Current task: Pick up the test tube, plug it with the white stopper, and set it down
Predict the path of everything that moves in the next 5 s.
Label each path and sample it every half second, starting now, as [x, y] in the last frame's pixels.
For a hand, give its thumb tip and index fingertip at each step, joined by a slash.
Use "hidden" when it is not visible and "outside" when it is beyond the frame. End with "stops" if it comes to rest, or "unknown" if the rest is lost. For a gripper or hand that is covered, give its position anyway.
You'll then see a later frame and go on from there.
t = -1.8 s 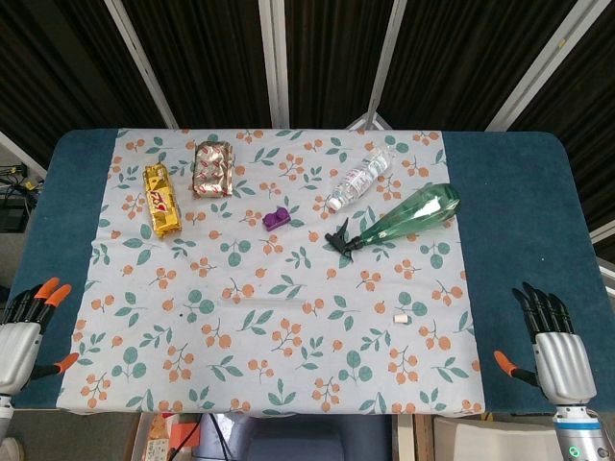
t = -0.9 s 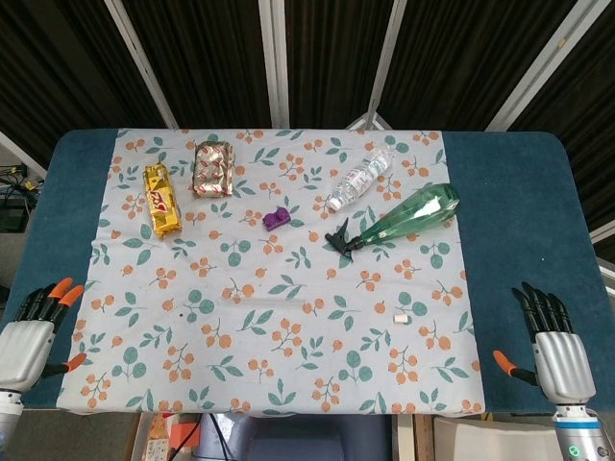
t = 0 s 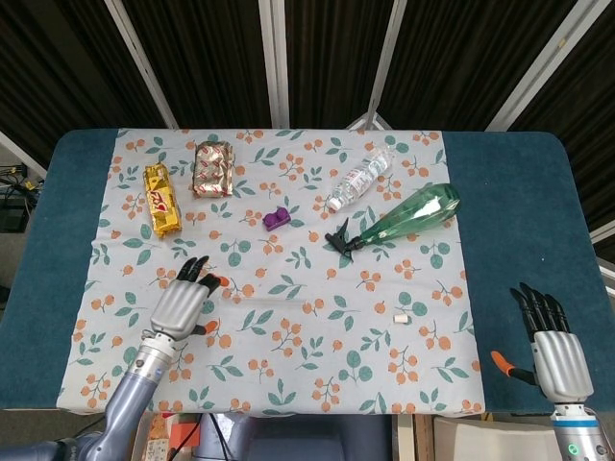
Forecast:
clear glass test tube: [262, 302] [262, 302] [262, 302] [262, 302] [263, 302] [265, 301] [268, 291] [265, 280] [255, 275] [250, 268] [244, 266]
left robot hand: [215, 324]/[227, 281] [248, 308]/[252, 282] [255, 309]/[257, 290] [256, 310]/[258, 294] [258, 310]/[260, 297] [260, 306]/[262, 294] [262, 297]/[263, 284] [259, 288]/[259, 275] [248, 282]/[249, 270] [241, 275]/[242, 262] [232, 273]/[234, 260]
right robot hand: [493, 352]/[511, 289] [493, 352]/[512, 289] [493, 352]/[512, 289] [492, 351]/[512, 288] [492, 351]/[513, 288] [493, 351]/[513, 288] [492, 351]/[513, 288] [487, 348]/[507, 286] [466, 345]/[479, 282] [420, 343]/[416, 302] [400, 335]/[393, 305]

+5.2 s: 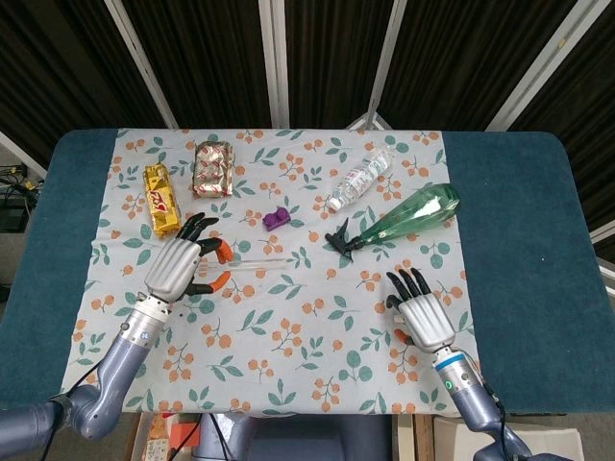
clear glass test tube: [241, 266] [249, 268] [254, 271] [256, 272] [257, 274] [256, 273] [252, 272] [259, 270] [285, 260] [301, 255] [305, 255]
small white stopper: [401, 319] [401, 319] [403, 316] [403, 316] [402, 317] [402, 316] [402, 317] [407, 293] [419, 243] [401, 230] [379, 234]
left robot hand: [229, 273]/[231, 259] [238, 275]/[241, 261] [243, 278]/[245, 264] [244, 279]/[246, 265] [245, 279]/[247, 267] [243, 279]/[246, 266] [241, 278]/[243, 265] [250, 277]/[252, 264] [280, 269]/[281, 255] [294, 264]/[294, 251] [300, 263]/[300, 251]
right robot hand: [396, 331]/[389, 304] [399, 323]/[395, 306] [405, 321]/[403, 307] [408, 321]/[407, 309] [409, 321]/[408, 310] [407, 321]/[405, 309] [405, 322]/[404, 310] [411, 298]/[410, 286] [423, 249]/[423, 236] [406, 234]/[404, 222] [385, 239]/[382, 227]

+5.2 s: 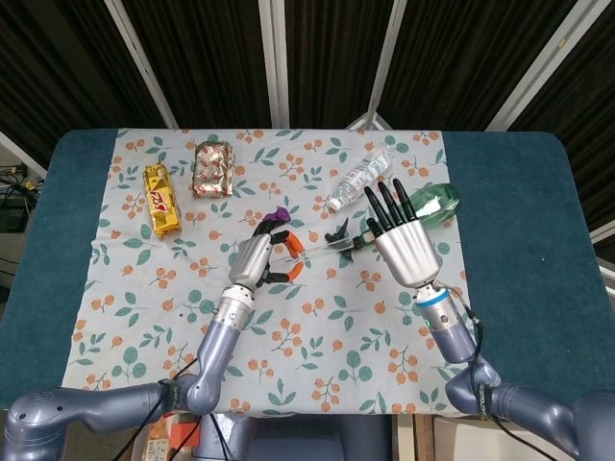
clear glass test tube: [307, 255] [312, 256] [313, 258] [313, 259] [312, 259] [313, 259] [313, 259] [313, 260] [313, 261] [312, 264] [307, 272]
small white stopper: [371, 236] [368, 240] [367, 244] [365, 246] [363, 248] [363, 248] [362, 249] [361, 250] [361, 251] [359, 257] [354, 268]
left robot hand: [302, 263]/[302, 251] [306, 265]/[306, 253] [307, 268]/[307, 255] [306, 269]/[306, 255] [308, 269]/[308, 256] [309, 268]/[308, 256] [312, 268]/[311, 256] [313, 269]/[312, 257] [313, 270]/[313, 257] [309, 272]/[309, 259] [302, 279]/[303, 266]
right robot hand: [377, 241]/[373, 229] [375, 245]/[371, 232] [375, 249]/[371, 236] [372, 251]/[369, 238] [369, 252]/[366, 240] [369, 253]/[367, 241] [368, 254]/[365, 242] [368, 255]/[363, 242] [368, 256]/[356, 233] [373, 257]/[353, 215] [382, 256]/[364, 215]

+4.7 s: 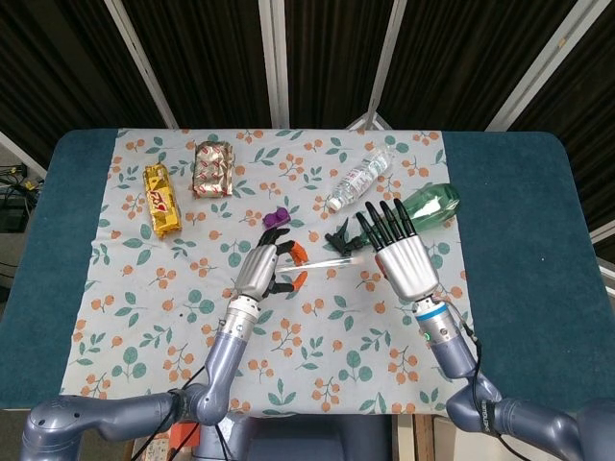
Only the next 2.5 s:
clear glass test tube: [310, 266] [305, 277] [294, 294] [278, 300] [266, 300] [266, 300]
small white stopper: [357, 260] [352, 273] [341, 293] [325, 300] [313, 299] [313, 299]
left robot hand: [306, 273]/[306, 260] [300, 282]/[301, 270] [292, 300]/[293, 286] [275, 307]/[278, 290] [254, 303]/[256, 276] [242, 298]/[243, 260]
right robot hand: [376, 256]/[357, 214] [386, 256]/[368, 215] [397, 262]/[380, 219] [400, 265]/[384, 222] [404, 269]/[393, 223] [412, 273]/[406, 223]

